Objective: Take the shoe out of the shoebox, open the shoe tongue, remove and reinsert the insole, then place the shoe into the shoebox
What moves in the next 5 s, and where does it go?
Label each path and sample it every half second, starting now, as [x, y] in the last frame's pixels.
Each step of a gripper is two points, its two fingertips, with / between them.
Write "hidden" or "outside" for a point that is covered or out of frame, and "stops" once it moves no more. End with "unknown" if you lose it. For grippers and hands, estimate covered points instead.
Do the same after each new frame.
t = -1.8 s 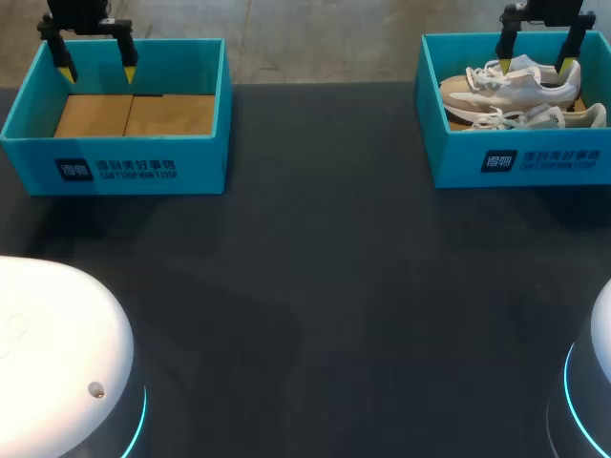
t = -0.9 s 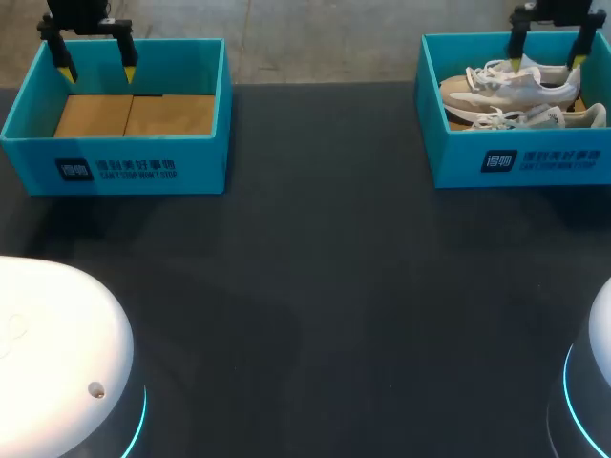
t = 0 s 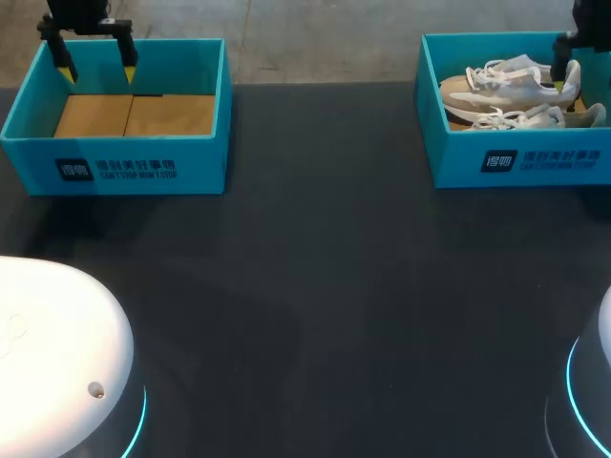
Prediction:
white sneaker: [527, 128] [527, 128] [527, 128] [527, 128] [527, 128] [527, 128] [527, 128] [527, 128] [528, 121] [530, 113] [532, 102]
robot's right gripper: [562, 93]/[609, 89] [585, 99]/[609, 98] [594, 108]/outside [590, 113]/outside [585, 124]/outside [580, 132]/outside [576, 139]/outside [580, 148]/[602, 147] [590, 147]/[599, 147] [595, 127]/[605, 127] [609, 100]/outside

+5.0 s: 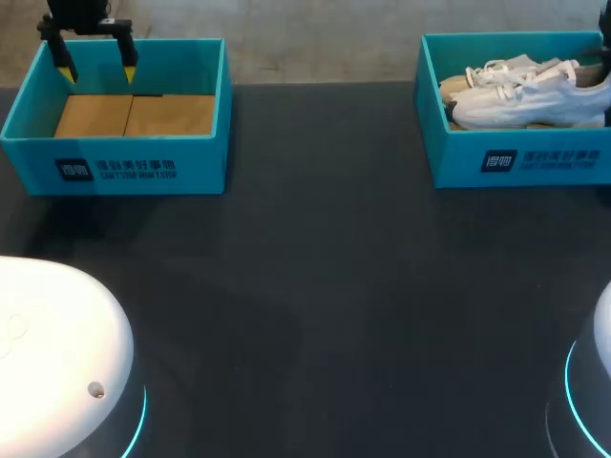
white sneaker: [532, 102] [530, 83] [522, 73] [505, 70] [467, 85] [419, 124] [412, 135] [397, 163] [361, 239] [328, 276] [312, 305]
robot's right gripper: [609, 100]/outside outside [608, 70]/outside [589, 73]/[600, 72] [554, 92]/[566, 92] [501, 142]/[513, 142] [503, 145]/[514, 145] [490, 177]/[502, 178] [460, 250]/[472, 250] [424, 283]/[435, 284] [405, 311]/[415, 312]

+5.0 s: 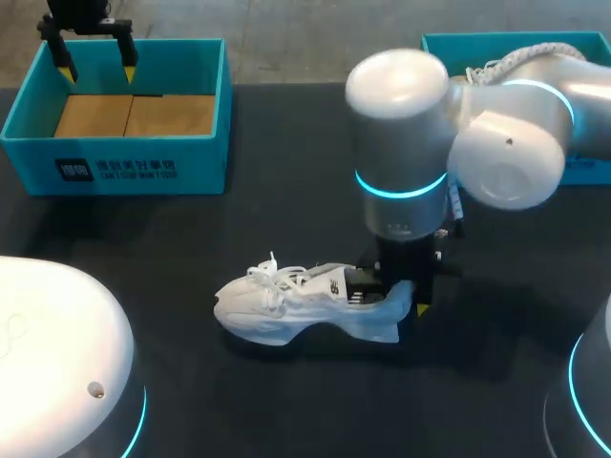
white sneaker: [312, 305] [312, 322] stops
robot's right gripper: [405, 311]/[415, 312] [402, 328]/[413, 329] [404, 331]/[414, 332] [395, 329]/[423, 331] [377, 304]/[434, 308] [396, 274]/[452, 265] [436, 265]/[480, 251] [449, 268]/[477, 250] [466, 290]/[477, 261] [468, 308]/[471, 268] [467, 321]/[464, 278]

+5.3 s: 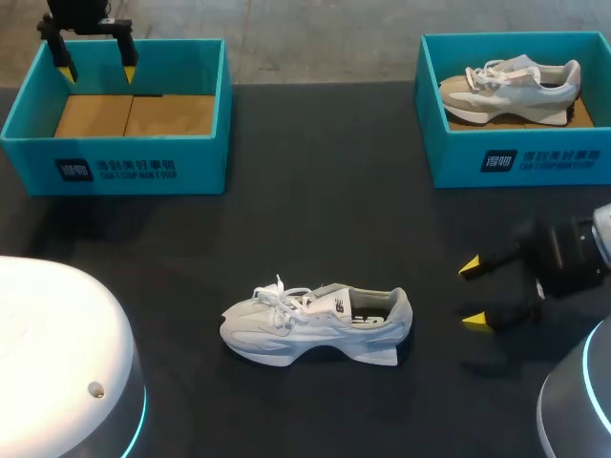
robot's right gripper: [466, 324]/[463, 280] [452, 344]/[448, 299] [438, 343]/[436, 299] [422, 348]/[422, 304] [408, 350]/[411, 307] [400, 350]/[405, 308] [392, 350]/[398, 308] [383, 350]/[387, 308] [373, 350]/[377, 307] [365, 352]/[367, 307] [361, 347]/[362, 308]

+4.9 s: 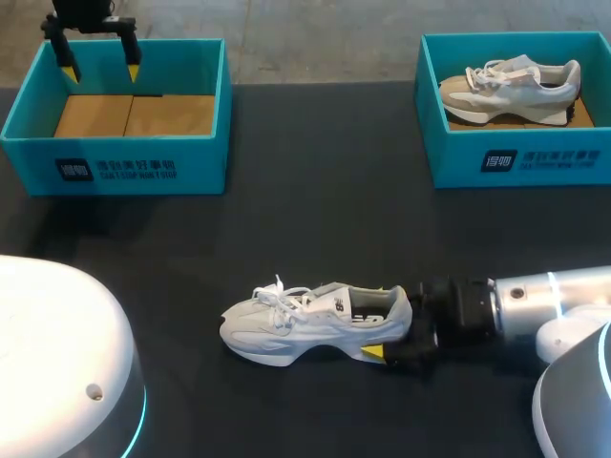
robot's left gripper: [81, 79]/[131, 77] [81, 79]/[131, 77] [115, 103]/[166, 97] [167, 130]/[221, 130] [175, 128]/[228, 129] [226, 180]/[280, 177] [259, 221]/[315, 217] [269, 229]/[325, 229] [300, 255]/[356, 263] [309, 274]/[361, 289] [306, 288]/[356, 306]

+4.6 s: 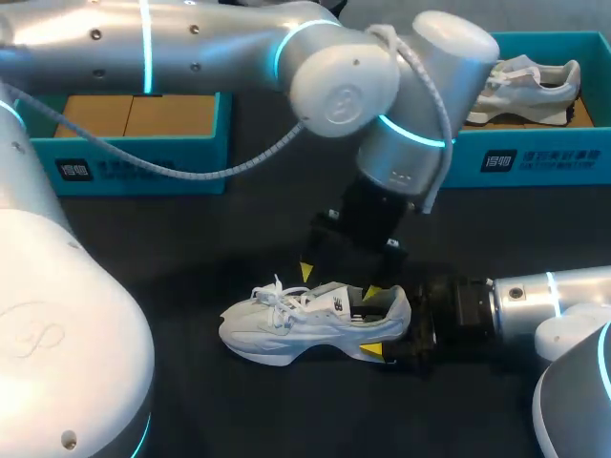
robot's left gripper: [309, 279]/[360, 295] [304, 290]/[352, 309] [300, 295]/[333, 309] [290, 293]/[319, 303] [303, 300]/[323, 305] [308, 297]/[310, 298] [275, 291]/[278, 291] [247, 295]/[249, 296] [239, 306]/[247, 305] [225, 279]/[266, 281] [241, 235]/[272, 247]

